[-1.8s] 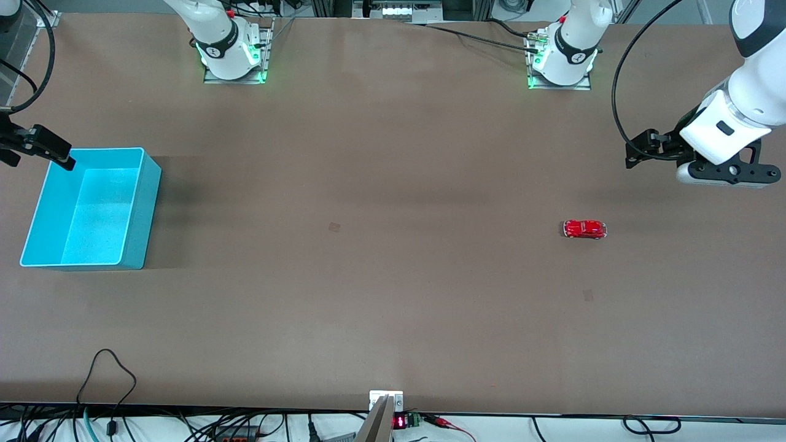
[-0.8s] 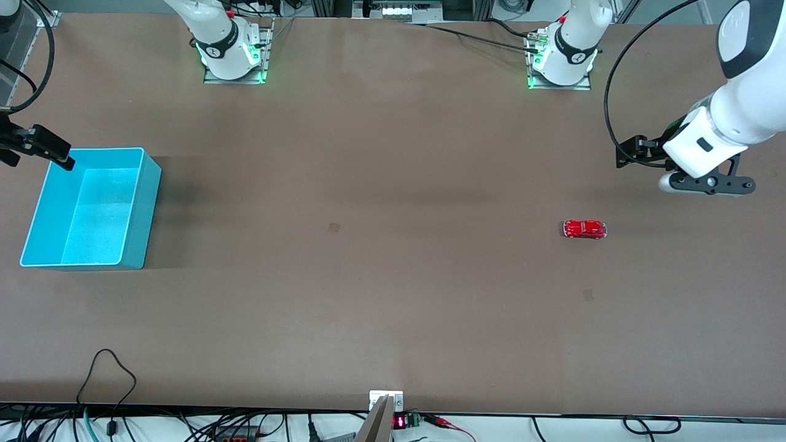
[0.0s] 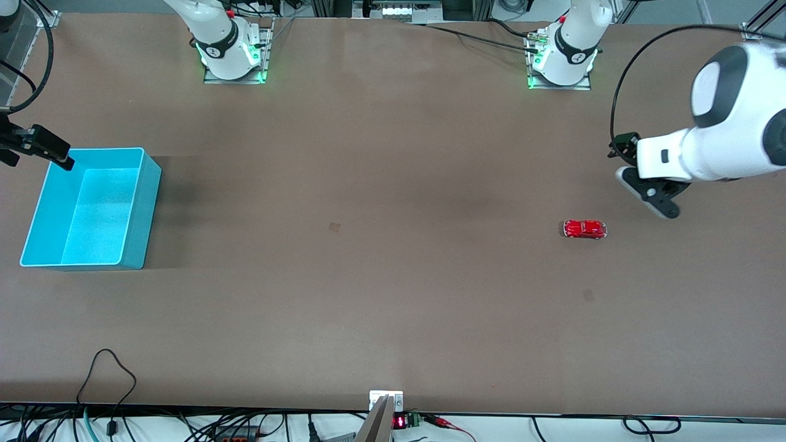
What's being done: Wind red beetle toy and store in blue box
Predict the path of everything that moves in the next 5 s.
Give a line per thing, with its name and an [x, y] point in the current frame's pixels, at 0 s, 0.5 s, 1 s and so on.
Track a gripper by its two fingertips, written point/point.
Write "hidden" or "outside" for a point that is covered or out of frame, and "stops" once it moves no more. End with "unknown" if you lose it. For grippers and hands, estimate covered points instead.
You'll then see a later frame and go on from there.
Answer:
red beetle toy car: [585, 228] [585, 228] [585, 228] [585, 228] [593, 230] [602, 231] [612, 232] [628, 233] [635, 232] [586, 232] [475, 230]
robot's left gripper: [613, 154]/[643, 180] [601, 184]/[618, 216] [595, 207]/[603, 238] [590, 214]/[595, 240] [589, 222]/[591, 235] [589, 222]/[592, 235] [624, 224]/[627, 238] [641, 225]/[644, 239] [640, 223]/[645, 240] [641, 217]/[648, 247] [643, 210]/[649, 244]

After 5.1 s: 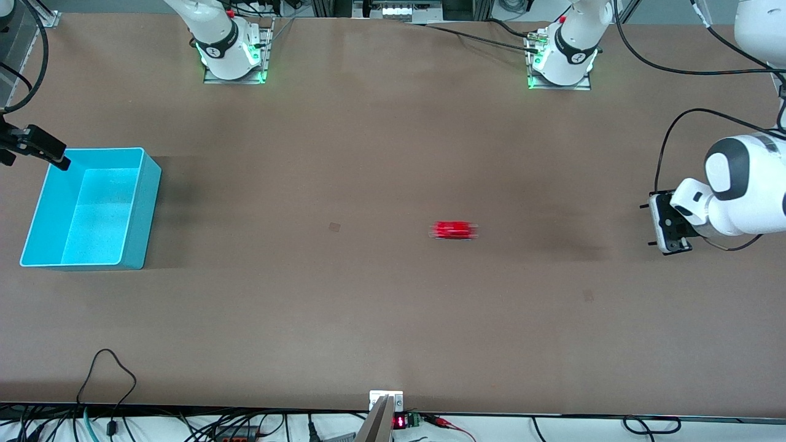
red beetle toy car: [453, 230] [315, 224] [234, 219] [200, 217] [178, 215] stops
robot's left gripper: [643, 208]/[651, 241] [654, 184]/[668, 217] [665, 160]/[691, 189] [662, 162]/[700, 182] [635, 167]/[678, 177] [640, 179]/[686, 179] [634, 160]/[681, 161] [626, 154]/[673, 158] [635, 157]/[682, 160] [644, 157]/[691, 159] [646, 149]/[694, 154]
robot's right gripper: [15, 162]/[65, 166] [16, 162]/[65, 166] [17, 163]/[67, 167] [27, 163]/[77, 165] [33, 159]/[82, 161] [69, 190]/[113, 183] [108, 219]/[141, 198] [146, 231]/[160, 198] [173, 229]/[182, 199] [173, 228]/[182, 199] [172, 225]/[177, 209]

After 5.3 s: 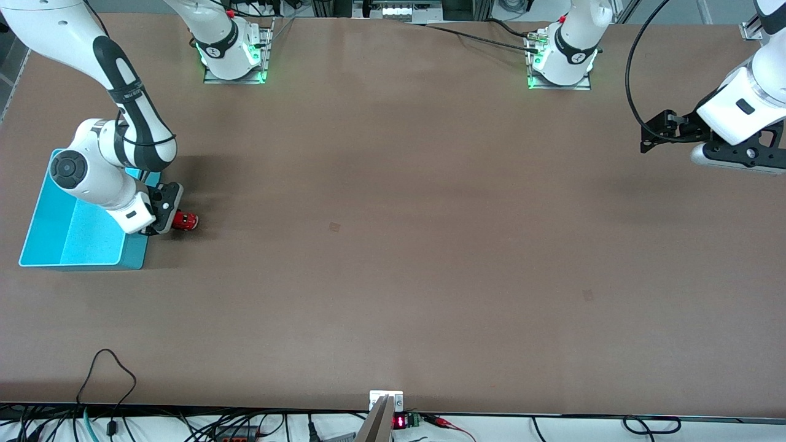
red beetle toy car: [178, 220] [169, 233] [132, 233] [90, 222] [98, 216] [109, 221] stops
robot's right gripper: [172, 226]/[177, 213] [161, 236]/[171, 223] [130, 238]/[147, 232] [69, 215]/[83, 216] [92, 215]/[105, 216] [105, 219]/[118, 221] [91, 224]/[120, 226] [57, 217]/[90, 217] [32, 201]/[72, 203] [23, 174]/[69, 176] [34, 176]/[81, 178]

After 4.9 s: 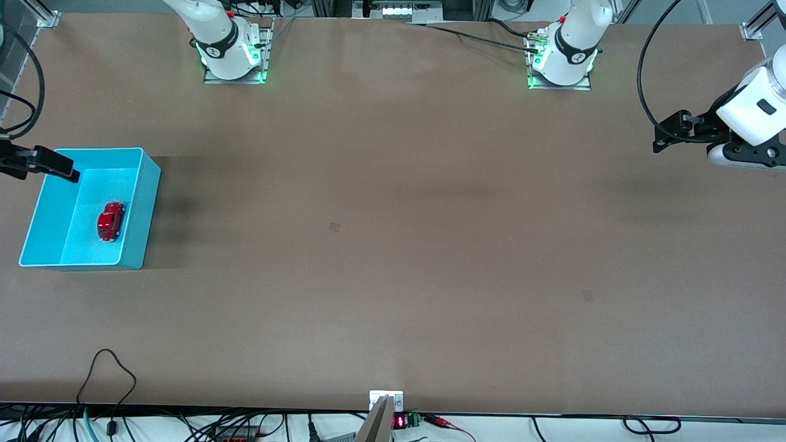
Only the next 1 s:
robot's right gripper: [28, 175]/[76, 177] [48, 181]/[94, 183] [46, 169]/[93, 170]

